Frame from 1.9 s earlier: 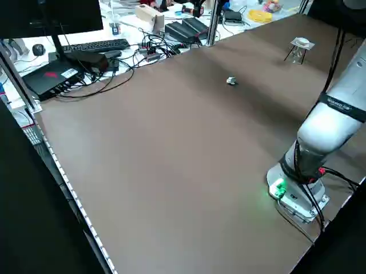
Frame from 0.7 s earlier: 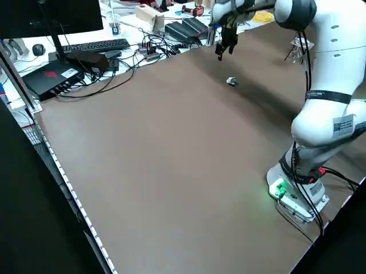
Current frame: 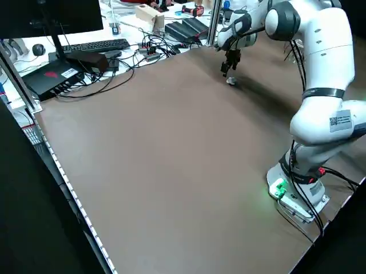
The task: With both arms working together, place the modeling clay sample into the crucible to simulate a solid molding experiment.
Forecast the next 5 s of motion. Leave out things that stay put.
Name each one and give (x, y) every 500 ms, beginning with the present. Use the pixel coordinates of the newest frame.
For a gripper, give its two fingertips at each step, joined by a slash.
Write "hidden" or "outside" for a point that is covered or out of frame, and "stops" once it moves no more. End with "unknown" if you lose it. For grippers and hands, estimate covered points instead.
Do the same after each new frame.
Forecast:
white modeling clay lump: (232, 81) (232, 81) (232, 81) (232, 81) (232, 78) (245, 60) (259, 43) (270, 30) (274, 27) (277, 29) (279, 32)
small white crucible dish: (303, 41) (303, 41) (303, 41) (303, 41) (303, 41) (303, 41) (303, 41) (301, 39) (298, 36) (294, 36) (289, 37)
left gripper: (225, 77)/(234, 70) (226, 80)/(234, 74) (228, 83)/(234, 77) (229, 84)/(234, 80) (229, 79)/(234, 76) (243, 63)/(247, 59) (257, 46)/(260, 42) (267, 34)/(271, 29) (272, 32)/(275, 26) (275, 33)/(277, 27) (277, 35)/(280, 29)
right gripper: (312, 33)/(316, 29) (310, 36)/(314, 32) (308, 39)/(313, 35) (307, 41)/(311, 38) (307, 41)/(311, 39) (306, 41)/(310, 39) (306, 40)/(309, 40) (305, 39)/(307, 39) (302, 36)/(304, 36) (297, 36)/(300, 36) (293, 37)/(295, 37)

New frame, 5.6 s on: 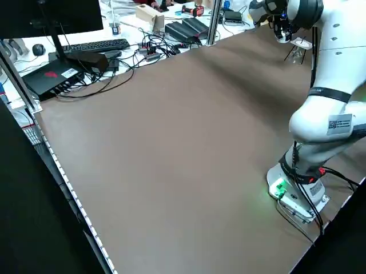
white modeling clay lump: (282, 35) (280, 34) (278, 33) (277, 32) (275, 31) (275, 31) (278, 32) (288, 29) (298, 28) (301, 32) (302, 34)
small white crucible dish: (283, 38) (281, 36) (279, 35) (277, 34) (276, 33) (276, 33) (279, 34) (289, 31) (299, 29) (303, 34) (303, 36)
left gripper: (280, 38)/(283, 33) (280, 39)/(281, 32) (281, 39)/(280, 31) (282, 40)/(279, 30) (283, 41)/(278, 29) (275, 41)/(270, 29) (257, 42)/(256, 31) (232, 40)/(237, 31) (210, 31)/(224, 25) (204, 20)/(224, 17) (205, 21)/(225, 18)
right gripper: (287, 39)/(289, 39) (285, 37)/(287, 37) (283, 36)/(285, 36) (281, 35)/(284, 35) (280, 34)/(282, 34) (280, 34)/(282, 34) (282, 34)/(285, 35) (292, 31)/(295, 32) (303, 30)/(305, 30) (306, 34)/(308, 35) (306, 37)/(309, 37)

